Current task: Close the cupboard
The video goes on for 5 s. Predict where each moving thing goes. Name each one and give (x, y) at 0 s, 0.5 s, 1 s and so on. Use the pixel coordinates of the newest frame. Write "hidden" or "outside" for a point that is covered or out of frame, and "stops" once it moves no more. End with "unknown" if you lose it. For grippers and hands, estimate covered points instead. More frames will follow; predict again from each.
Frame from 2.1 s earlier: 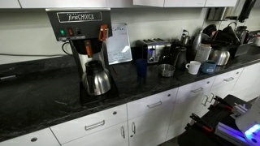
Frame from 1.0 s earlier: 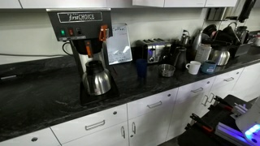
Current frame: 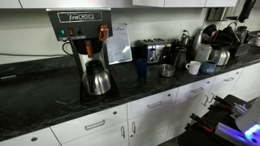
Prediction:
white cupboard door: (148, 3) (147, 3) (145, 3) (144, 3) (142, 3) (140, 3) (138, 3) (137, 3) stops

